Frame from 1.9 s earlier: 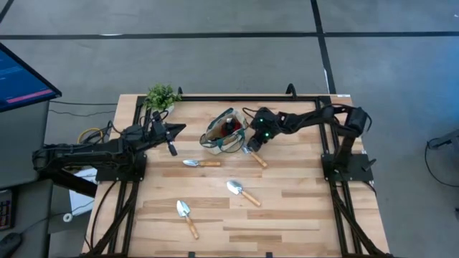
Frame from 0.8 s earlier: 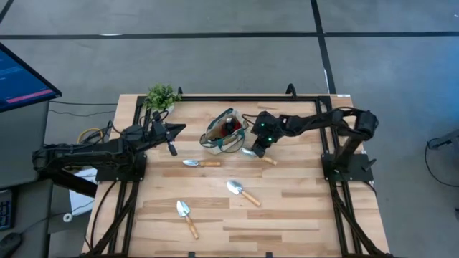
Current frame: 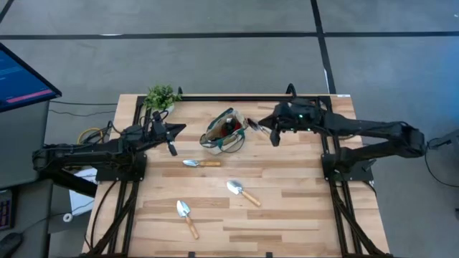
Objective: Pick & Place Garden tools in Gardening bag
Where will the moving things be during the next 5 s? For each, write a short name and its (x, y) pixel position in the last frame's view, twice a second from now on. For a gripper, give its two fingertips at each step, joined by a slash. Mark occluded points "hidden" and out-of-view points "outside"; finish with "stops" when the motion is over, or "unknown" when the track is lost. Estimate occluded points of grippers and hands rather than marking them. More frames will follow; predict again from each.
wooden-handled garden trowel: (258, 128) (255, 123) (250, 113) (245, 110) (242, 112) (239, 114) (238, 116) (237, 118) (237, 119) (240, 116) (241, 115)
robot's right gripper: (258, 123)/(258, 123) (255, 117)/(255, 117) (253, 108)/(253, 108) (248, 104)/(248, 104) (246, 102)/(246, 102) (242, 108)/(242, 108) (240, 112)/(240, 112) (240, 114)/(240, 114) (239, 115)/(240, 114) (240, 116)/(243, 111) (245, 109)/(250, 103)

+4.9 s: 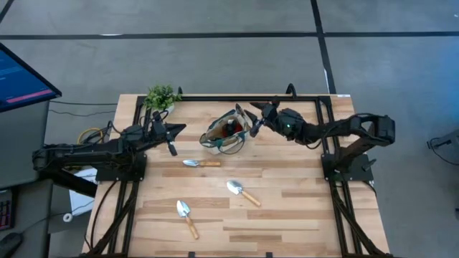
robot's right gripper: (244, 109)/(249, 103) (241, 108)/(245, 102) (242, 108)/(245, 103) (241, 109)/(244, 105) (242, 109)/(244, 105) (242, 109)/(245, 105) (241, 110)/(244, 105) (242, 111)/(245, 107) (236, 111)/(239, 107) stops

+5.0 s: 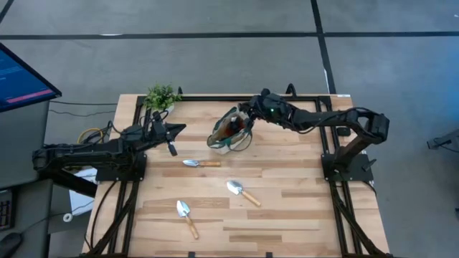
robot's right gripper: (240, 104)/(240, 104) (241, 101)/(241, 101) (245, 103)/(245, 103) (244, 105)/(244, 105) (245, 106)/(249, 100) (261, 121)/(263, 118) (261, 138)/(262, 137) (262, 142)/(262, 142) (260, 156)/(260, 156) (252, 166)/(252, 166) (243, 179)/(244, 175)

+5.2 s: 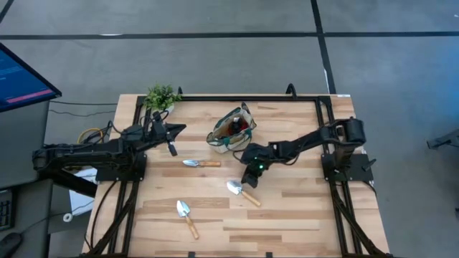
wide wooden-handled trowel: (242, 192) (242, 192) (240, 189) (238, 185) (237, 182) (236, 163) (236, 143) (235, 131) (235, 130) (234, 133) (232, 136)
robot's right gripper: (241, 183)/(242, 180) (240, 187)/(241, 184) (239, 187)/(240, 185) (239, 185)/(239, 185) (234, 176)/(234, 176) (235, 153)/(235, 153) (242, 133)/(242, 133) (238, 131)/(238, 131) (239, 125)/(239, 125) (237, 128)/(237, 128) (235, 133)/(235, 133)

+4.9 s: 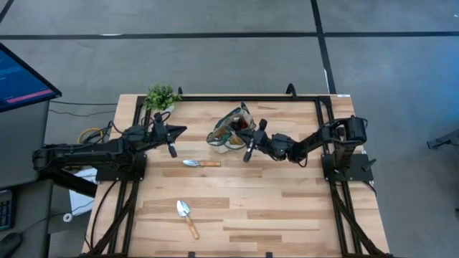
robot's left gripper: (186, 127)/(187, 127) (186, 127)/(187, 127) (186, 127)/(187, 127) (186, 127)/(187, 127) (186, 127)/(187, 127) (187, 127)/(187, 127) (190, 148)/(190, 148) (189, 161)/(189, 161) (188, 168)/(188, 168) (187, 172)/(187, 172) (187, 164)/(188, 170)
robot's right gripper: (235, 133)/(235, 133) (234, 137)/(237, 130) (245, 133)/(249, 123) (255, 143)/(255, 142) stops

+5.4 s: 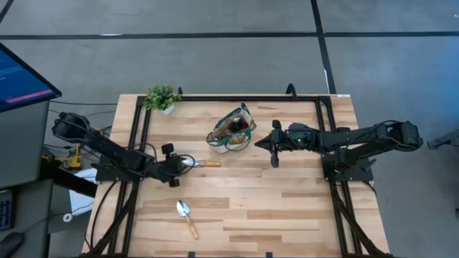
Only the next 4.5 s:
narrow wooden-handled trowel: (201, 163) (201, 162) (201, 158) (200, 161) (206, 172) (212, 176) (218, 173) (215, 163) stops
robot's left gripper: (186, 160)/(187, 166) (186, 160)/(187, 165) (186, 162)/(186, 162) (187, 167)/(187, 167) (190, 174)/(190, 174) (195, 180)/(195, 180) (200, 174)/(200, 174) (197, 164)/(197, 164) stops
robot's right gripper: (254, 144)/(254, 144) (254, 144)/(254, 144) (254, 144)/(254, 144) (254, 144)/(254, 144) (254, 145)/(254, 145) (254, 150)/(254, 150) (254, 151)/(254, 151) (242, 158)/(242, 158) (217, 158)/(217, 156) (206, 165)/(205, 159)

